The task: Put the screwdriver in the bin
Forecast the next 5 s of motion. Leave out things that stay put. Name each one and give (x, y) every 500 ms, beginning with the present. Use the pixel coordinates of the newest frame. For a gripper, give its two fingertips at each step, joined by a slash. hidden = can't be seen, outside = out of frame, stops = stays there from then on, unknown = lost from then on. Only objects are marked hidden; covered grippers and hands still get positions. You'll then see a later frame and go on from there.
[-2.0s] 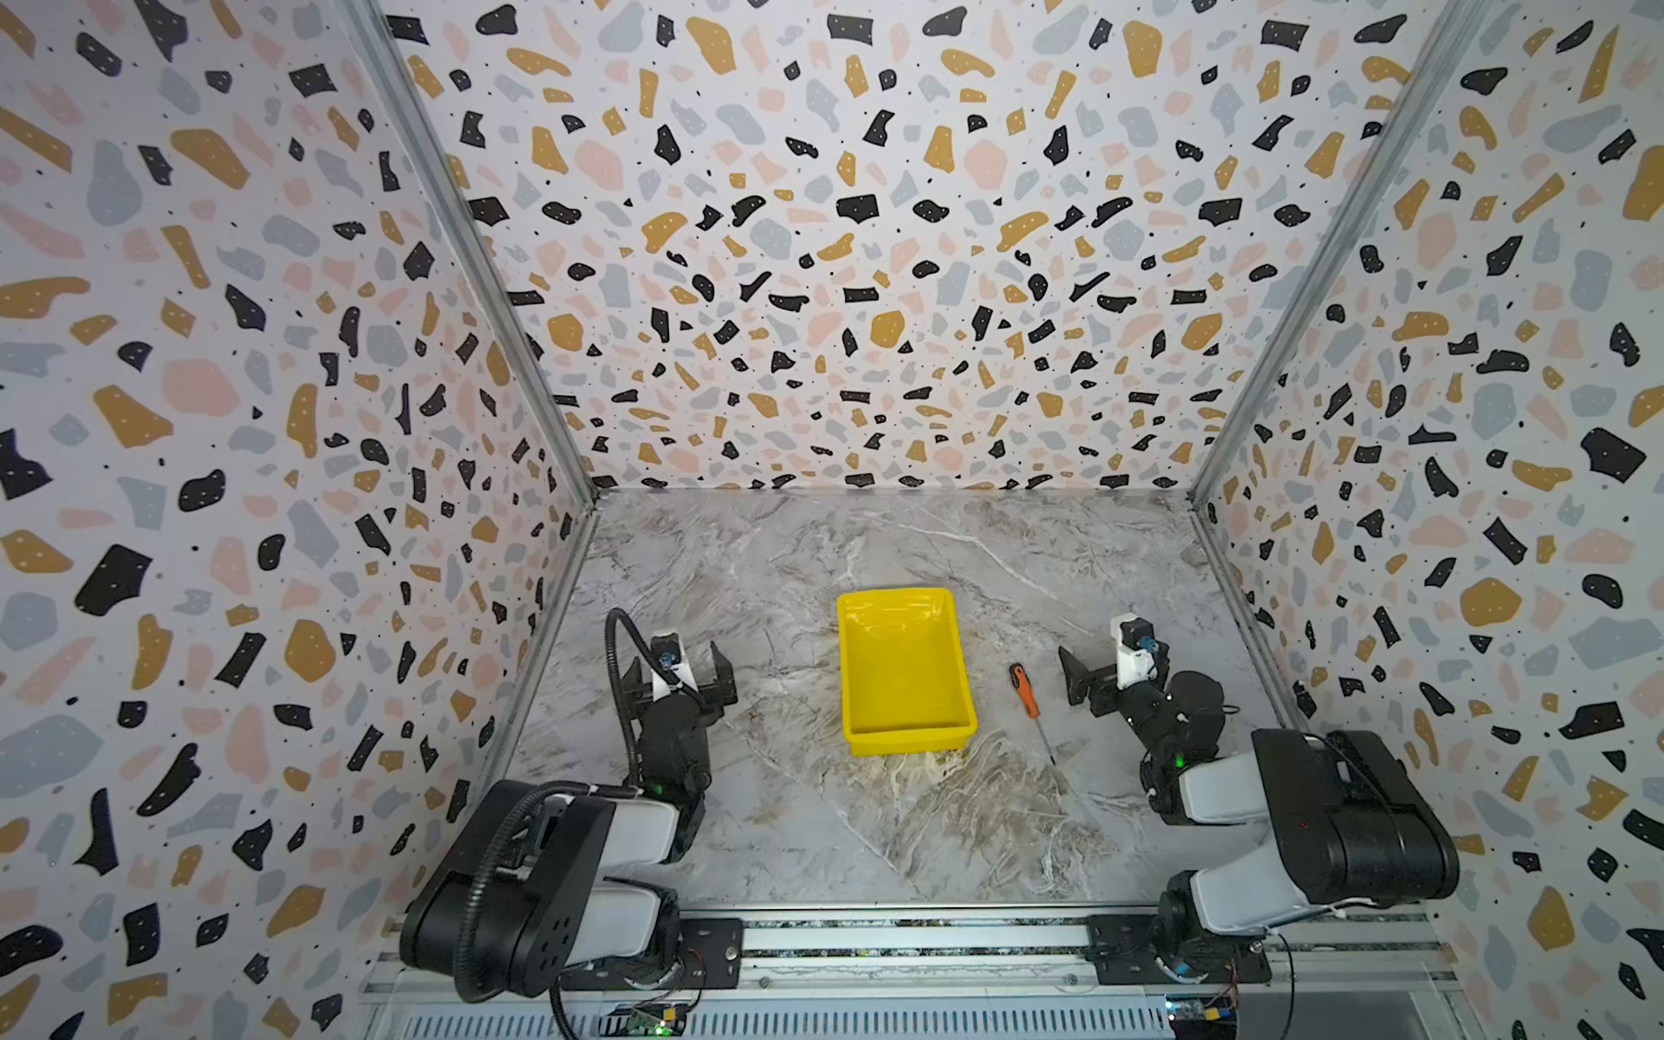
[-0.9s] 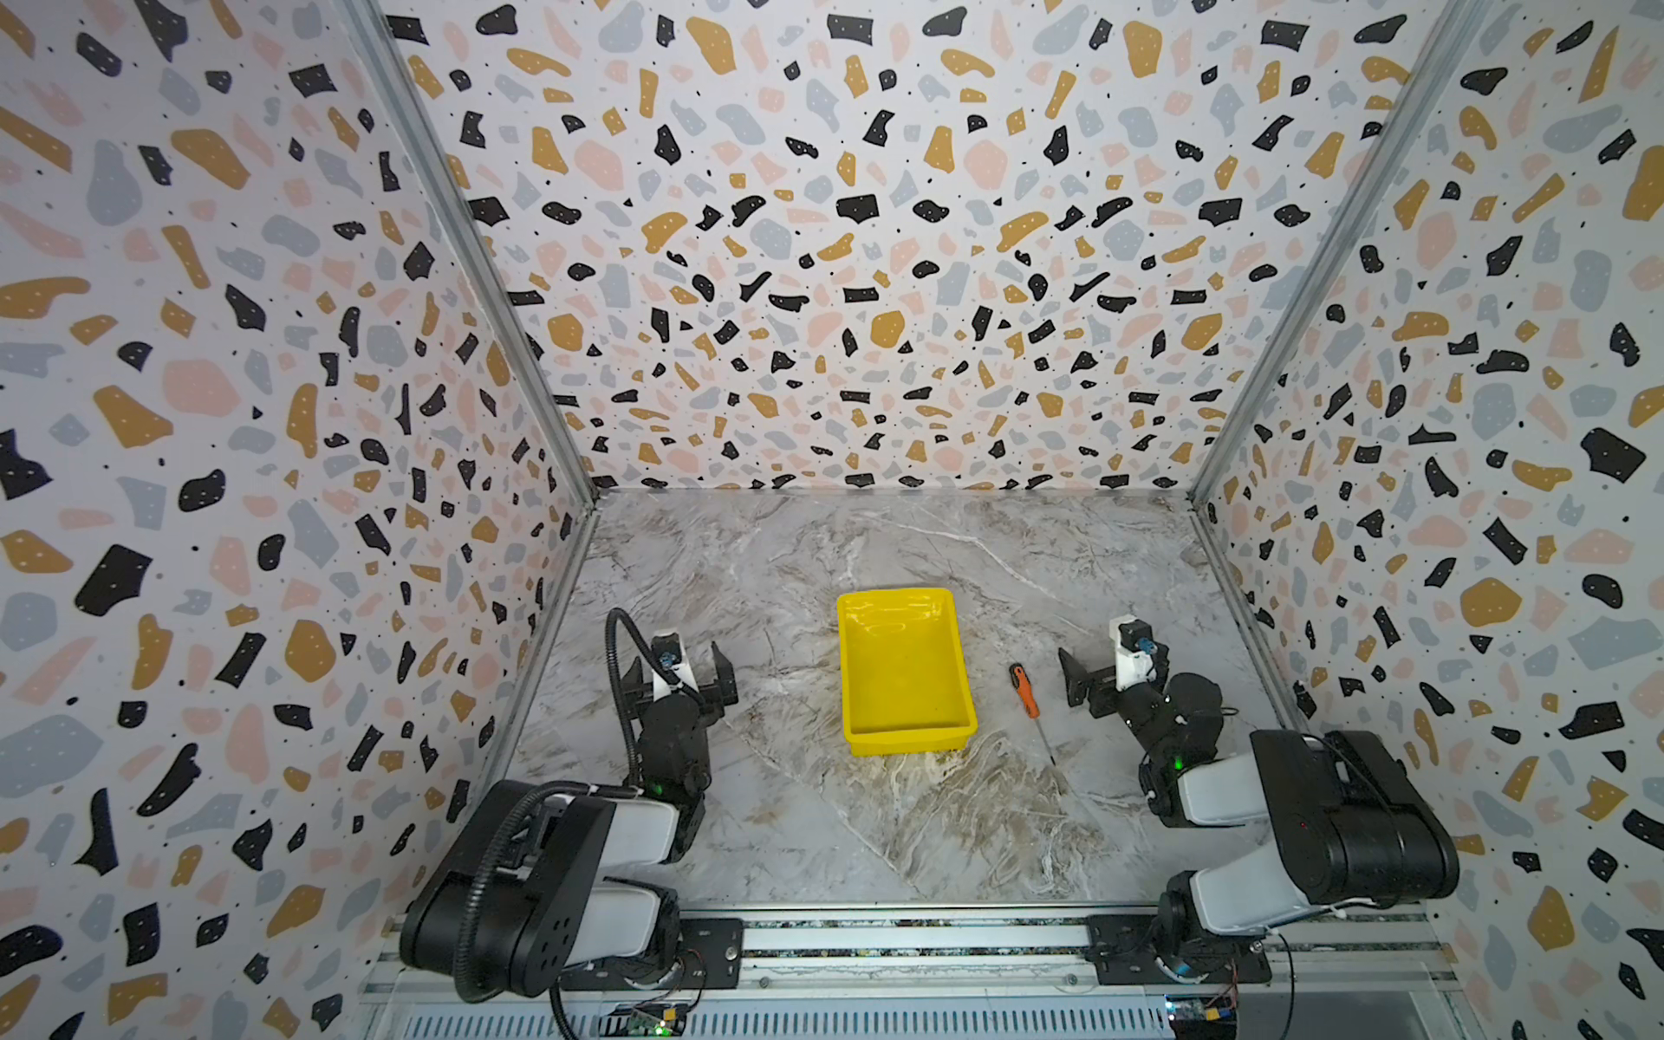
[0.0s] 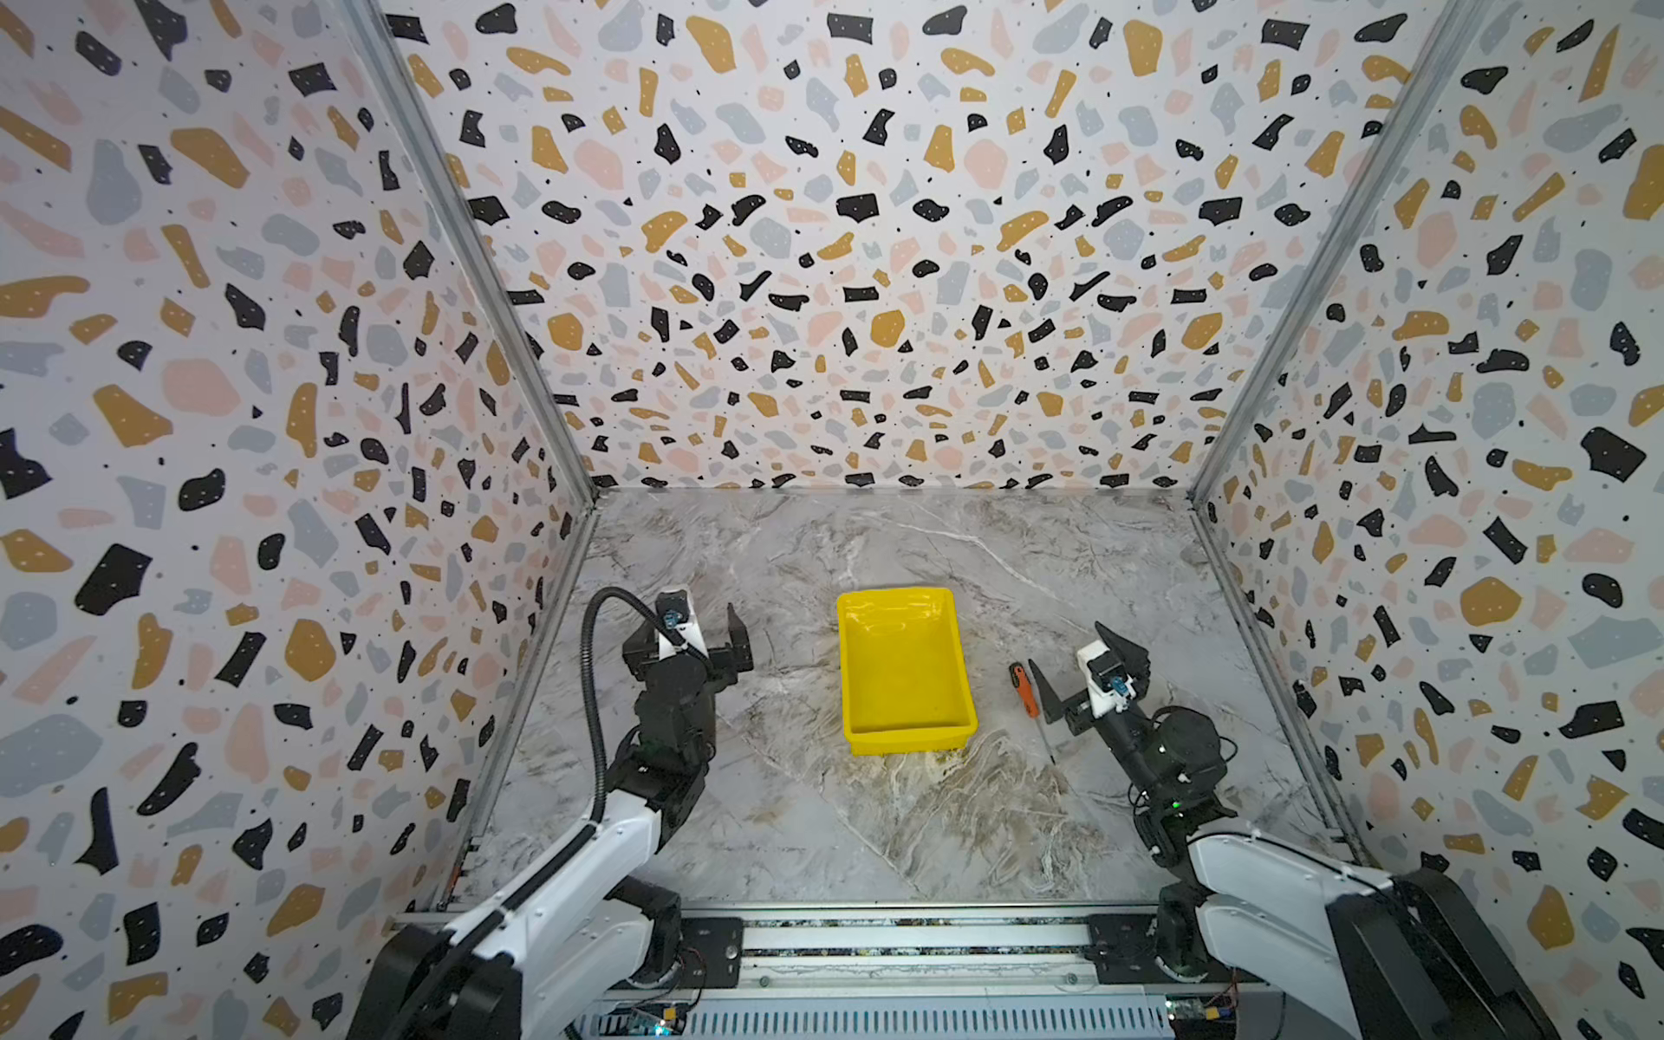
robot's left gripper: (653, 617)/(726, 607) (644, 659)/(714, 640) (647, 690)/(713, 664) (629, 718)/(691, 680) (634, 720)/(696, 683) (664, 703)/(724, 676) (670, 734)/(732, 706) stops
robot's right gripper: (1033, 661)/(1096, 626) (1036, 660)/(1102, 627) (1072, 655)/(1131, 674) (1156, 656)/(1205, 703) (1058, 695)/(1118, 711) (1035, 708)/(1099, 714) (1028, 712)/(1093, 715) (1006, 665)/(1070, 671) (1018, 676)/(1052, 681) (1006, 678)/(1032, 678) (1007, 688)/(1031, 688)

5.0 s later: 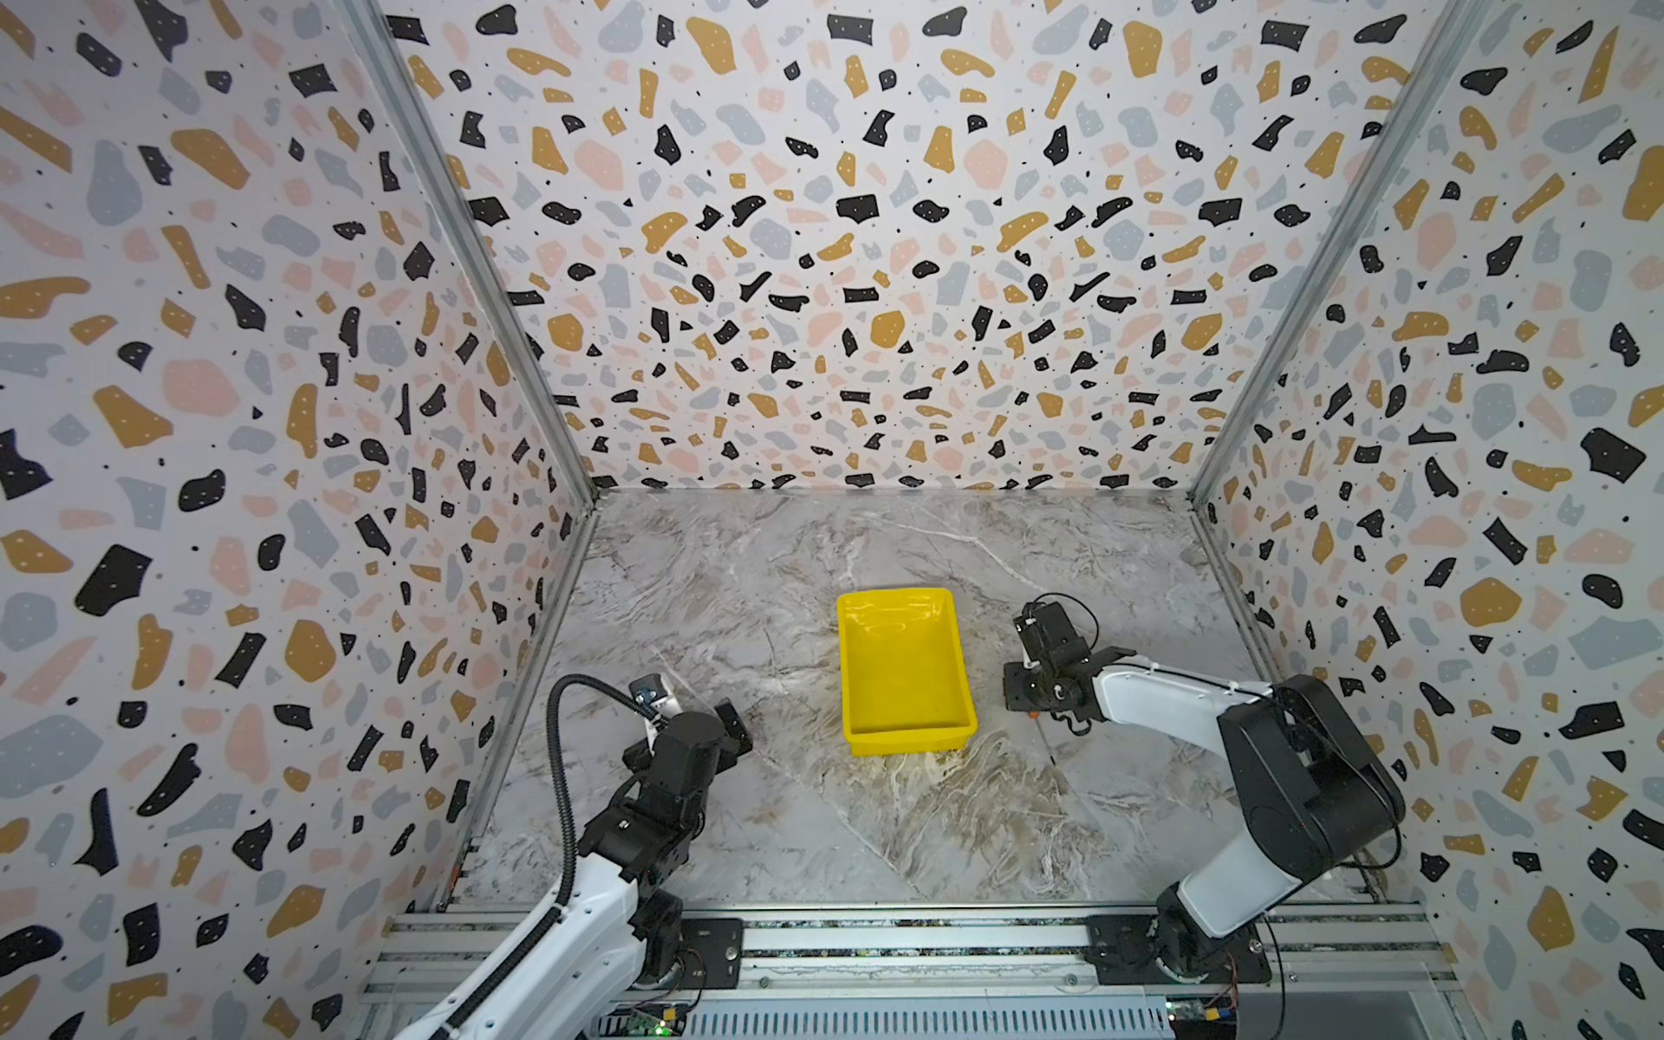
orange-handled screwdriver: (1032, 710) (1032, 712) hidden (923, 671) (901, 675) stops
robot's right gripper: (1008, 688)/(1032, 688) (1018, 687)/(1033, 687) (976, 633)/(993, 632) (909, 635)/(924, 636) (885, 646)/(901, 648) (877, 653)/(896, 656) (884, 625)/(907, 629) (1001, 604)/(1064, 613) (1040, 679)/(1108, 661) (1068, 651)/(1139, 641) (1084, 652)/(1156, 648)

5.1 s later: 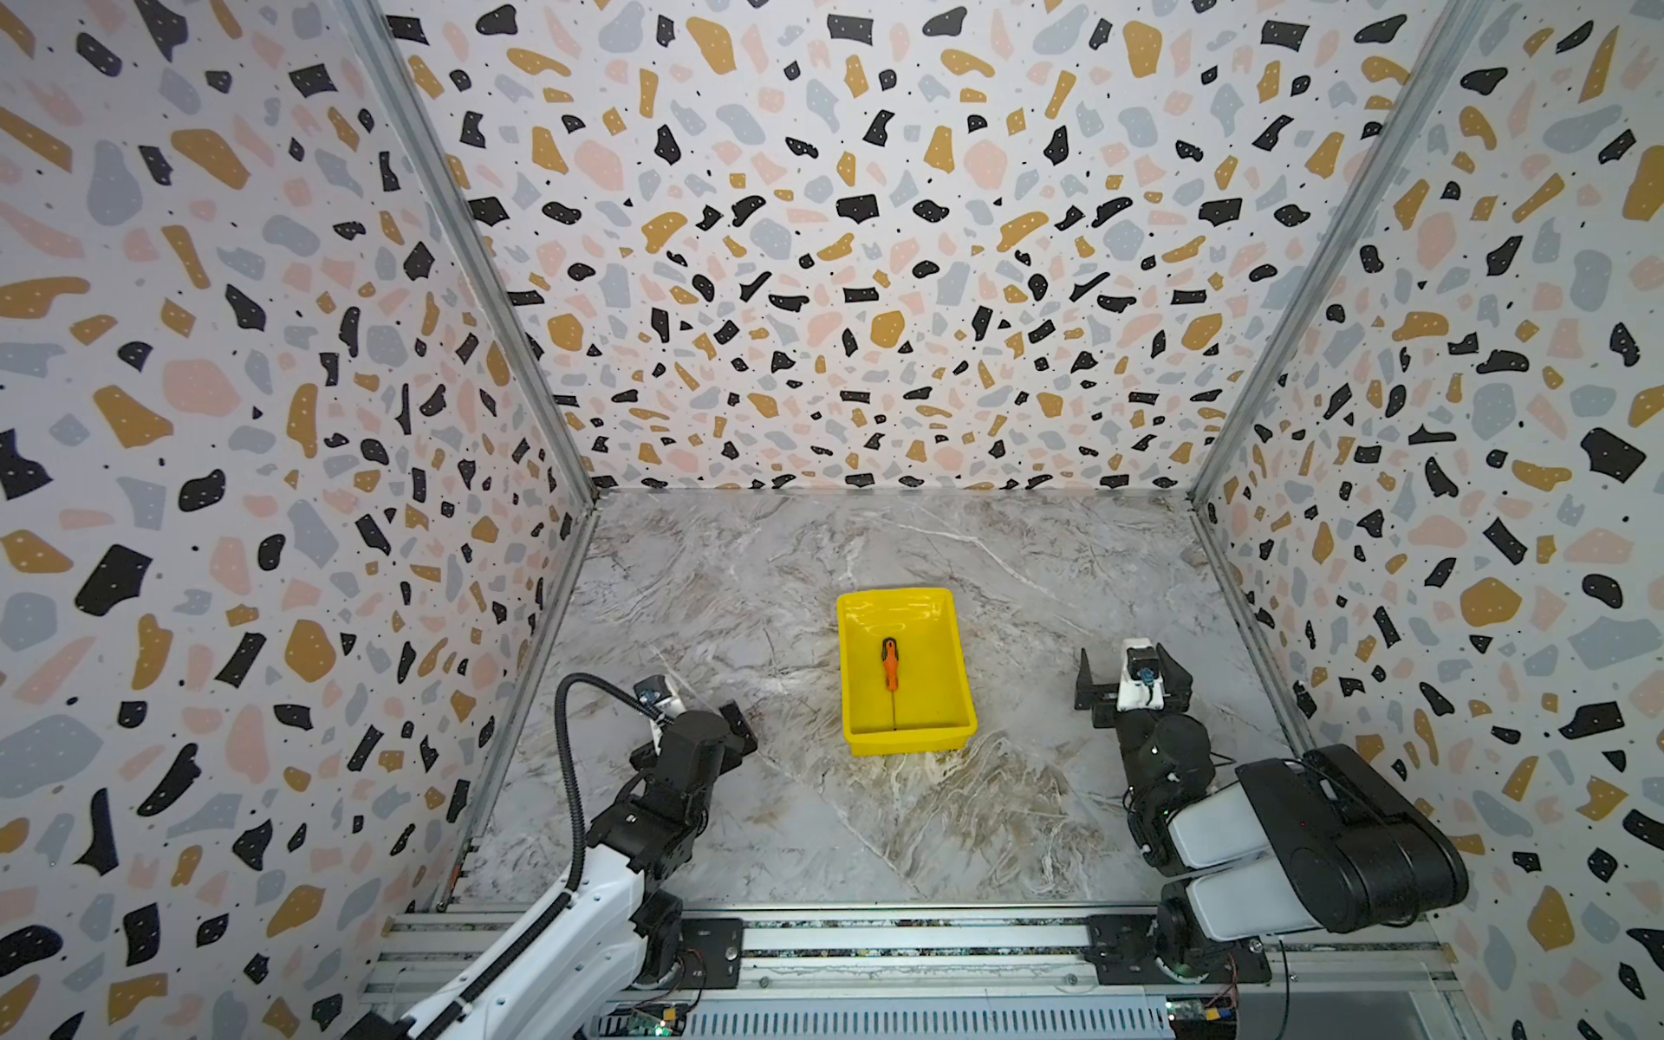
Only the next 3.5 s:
robot's left gripper: (673, 735)/(733, 704) (667, 730)/(726, 697) (625, 670)/(694, 640) (624, 686)/(696, 667) (631, 666)/(702, 653) stops

